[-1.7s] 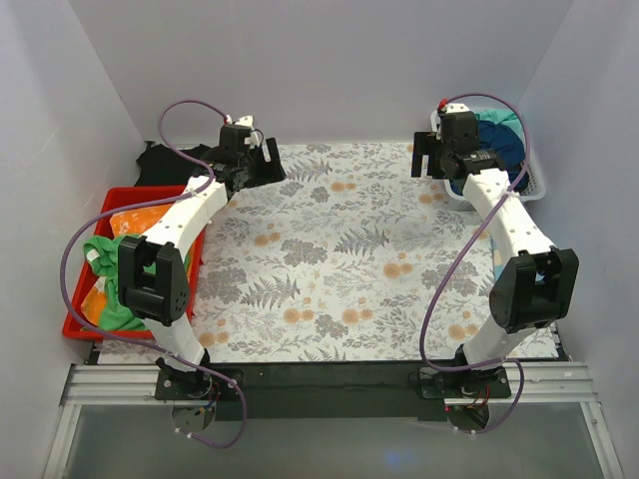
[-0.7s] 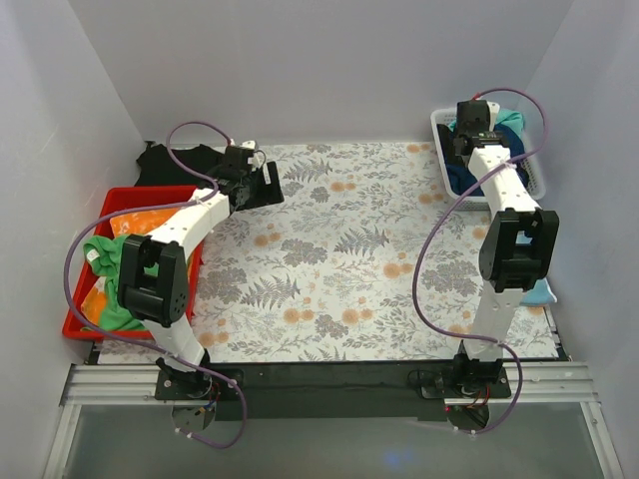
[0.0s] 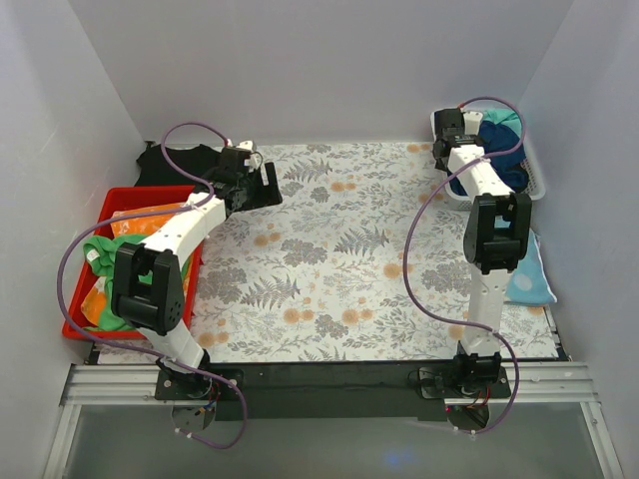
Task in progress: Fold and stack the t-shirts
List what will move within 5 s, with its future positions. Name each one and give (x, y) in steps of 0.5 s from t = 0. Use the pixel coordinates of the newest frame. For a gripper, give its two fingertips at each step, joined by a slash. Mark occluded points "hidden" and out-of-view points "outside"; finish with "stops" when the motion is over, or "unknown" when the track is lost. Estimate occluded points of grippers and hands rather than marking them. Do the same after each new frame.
navy blue Mickey Mouse t-shirt: (487, 157) (481, 154) (474, 152) (417, 153) (338, 210) (337, 228) (337, 237) stops
robot's left gripper: (255, 203)/(282, 198) (255, 203)/(282, 198) (260, 196)/(286, 191) (260, 197)/(286, 191) (237, 198)/(264, 188) (226, 206)/(251, 194) (275, 229)/(297, 226) (305, 260)/(326, 259) (315, 268)/(335, 267) (310, 273)/(326, 272) (316, 264)/(326, 264)
robot's right gripper: (454, 169)/(471, 173) (464, 176)/(464, 176) (448, 124)/(448, 124) (369, 103)/(369, 103) (309, 145)/(309, 145) (361, 218)/(361, 218) (386, 252)/(386, 252) (380, 245)/(381, 245) (377, 240)/(377, 240) stops

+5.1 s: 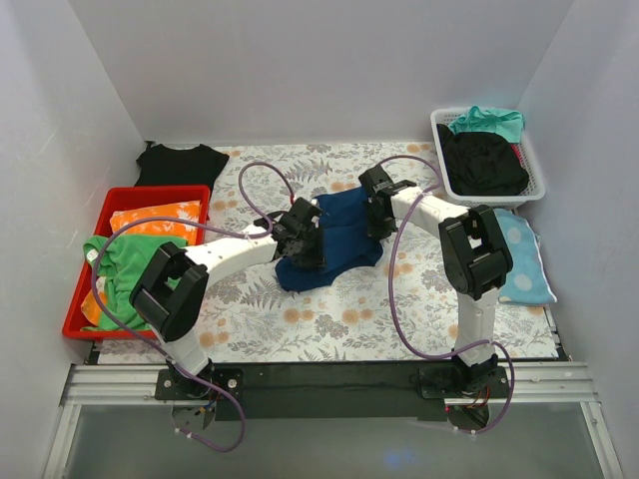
navy blue Mickey Mouse t-shirt: (337, 237) (335, 233) (330, 226) (323, 213) (317, 204) (315, 202) (313, 201) (312, 196) (298, 155) (310, 157) (334, 200)
robot's left gripper: (317, 265)/(325, 264) (319, 231)/(321, 231) (300, 147)/(302, 146) (287, 108)/(290, 108) (266, 101)/(268, 101) (254, 104)/(256, 103) (247, 112)/(250, 112) (233, 109)/(235, 109) (175, 57)/(178, 55) (105, 42)/(108, 41) (230, 60)/(232, 59)
robot's right gripper: (376, 239)/(376, 239) (373, 235)/(391, 234) (376, 209)/(407, 205) (336, 247)/(355, 237) (294, 246)/(312, 232) (301, 223)/(321, 211) (283, 247)/(298, 235) (306, 241)/(306, 241) (371, 155)/(371, 155) (445, 112)/(445, 112) (414, 113)/(414, 113)

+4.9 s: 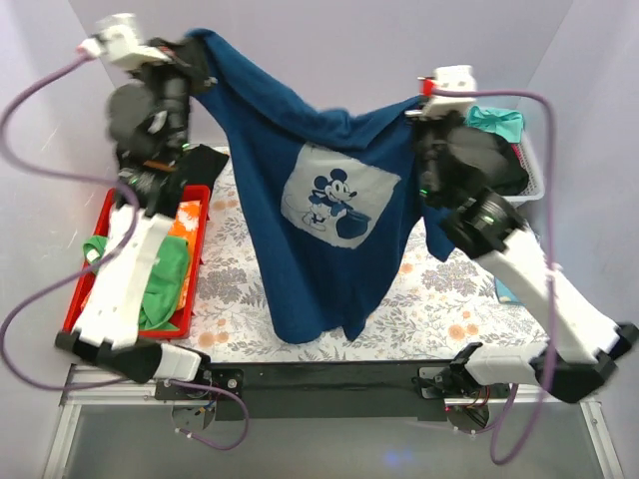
navy blue Mickey Mouse t-shirt: (326, 192) (356, 225) (357, 227) (357, 229) (357, 229) (356, 228) (336, 213) (329, 205) stops
robot's left gripper: (197, 34)/(199, 33) (274, 147)/(276, 146) (269, 125)/(295, 116) (281, 194)/(307, 188) (289, 240)/(312, 233) (283, 244)/(306, 237) (259, 208)/(280, 197) (264, 172)/(282, 160) (246, 186)/(273, 175) (246, 269)/(269, 258) (257, 272)/(275, 262)
robot's right gripper: (428, 101)/(428, 101) (439, 148)/(439, 148) (433, 161)/(433, 161) (427, 173)/(427, 173) (419, 192)/(419, 192) (416, 197)/(416, 197) (412, 201)/(412, 201) (408, 221)/(408, 221) (403, 224)/(403, 224) (401, 224)/(401, 224) (401, 230)/(401, 230)

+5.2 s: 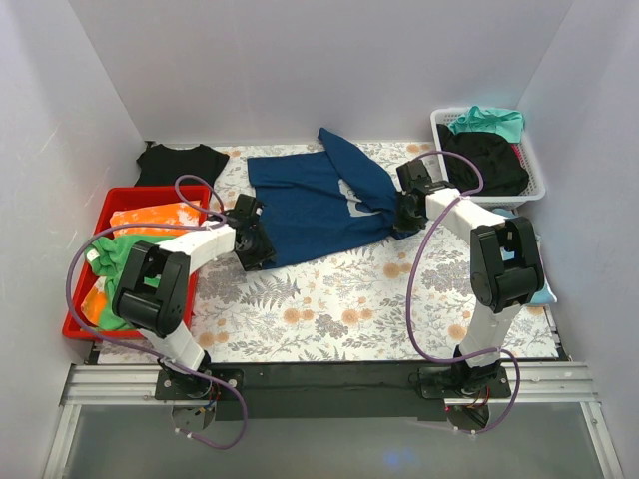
navy blue Mickey Mouse t-shirt: (329, 202) (318, 203) (304, 205) (299, 206) (298, 206) (298, 206) (297, 207) (306, 205) (300, 197) stops
robot's left gripper: (262, 267)/(273, 261) (256, 253)/(257, 253) (207, 199)/(209, 198) (212, 215)/(214, 214) (208, 222)/(210, 221) (209, 228)/(210, 227) (204, 230)/(206, 229) (193, 217)/(195, 216) (195, 213)/(197, 212) (201, 216)/(202, 215) (202, 214)/(203, 213)
robot's right gripper: (401, 231)/(401, 231) (403, 239)/(406, 239) (413, 220)/(413, 220) (369, 241)/(379, 240) (341, 245)/(350, 242) (324, 255)/(338, 248) (353, 248)/(353, 248) (406, 180)/(406, 180) (377, 151)/(397, 148) (385, 181)/(405, 179) (379, 202)/(393, 201)

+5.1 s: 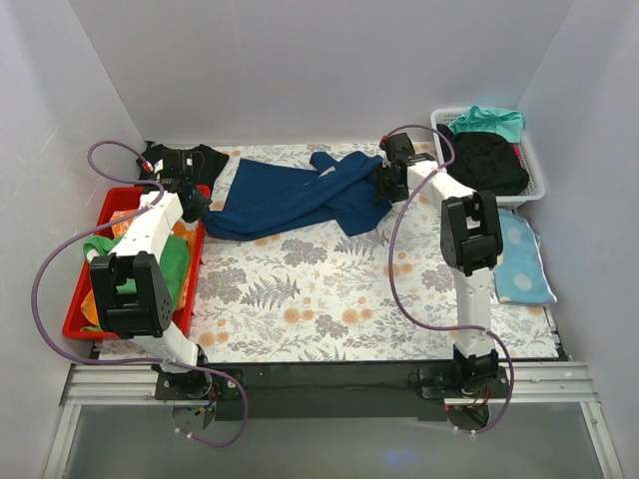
navy blue Mickey Mouse t-shirt: (300, 197) (301, 198) (303, 199) (310, 206) (310, 207) (310, 207) (312, 206) (319, 202) (336, 193) (334, 192) (338, 170)
robot's left gripper: (202, 214)/(203, 213) (202, 214)/(203, 213) (202, 214)/(203, 213) (204, 213)/(205, 212) (204, 213)/(206, 212) (205, 214)/(207, 212) (206, 215)/(207, 214) (209, 196)/(210, 195) (192, 138)/(193, 137) (191, 109)/(193, 108) (209, 73)/(210, 71)
robot's right gripper: (378, 202)/(391, 201) (387, 210)/(387, 210) (393, 196)/(393, 196) (390, 235)/(390, 235) (395, 235)/(411, 234) (397, 251)/(409, 250) (401, 252)/(401, 252) (431, 204)/(431, 204) (490, 149)/(490, 149) (505, 111)/(505, 111) (479, 57)/(479, 57)

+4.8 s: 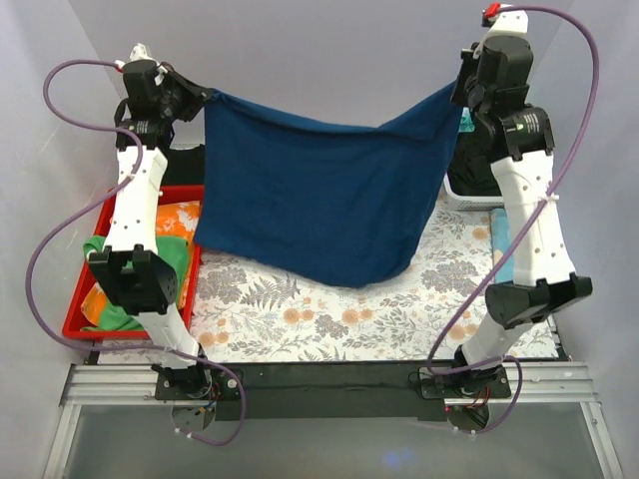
navy blue Mickey Mouse t-shirt: (324, 190) (365, 132) (350, 153) (340, 174) (351, 134) (354, 149) (338, 208) (335, 234) (341, 238) (339, 228) (338, 223)
robot's left gripper: (210, 91)/(211, 89) (195, 64)/(197, 62) (143, 38)/(144, 36) (197, 65)/(198, 64) (209, 49)/(210, 48) (224, 172)/(225, 171) (233, 261)/(234, 259) (230, 277)/(232, 275) (226, 279)/(227, 277) (227, 266)/(228, 265) (228, 256)/(229, 255)
robot's right gripper: (467, 77)/(467, 77) (518, 48)/(518, 48) (602, 51)/(602, 51) (503, 40)/(503, 40) (478, 37)/(478, 37) (454, 175)/(454, 175) (437, 287)/(437, 287) (450, 313)/(450, 313) (459, 318)/(459, 318) (456, 254)/(456, 254) (447, 229)/(447, 229)

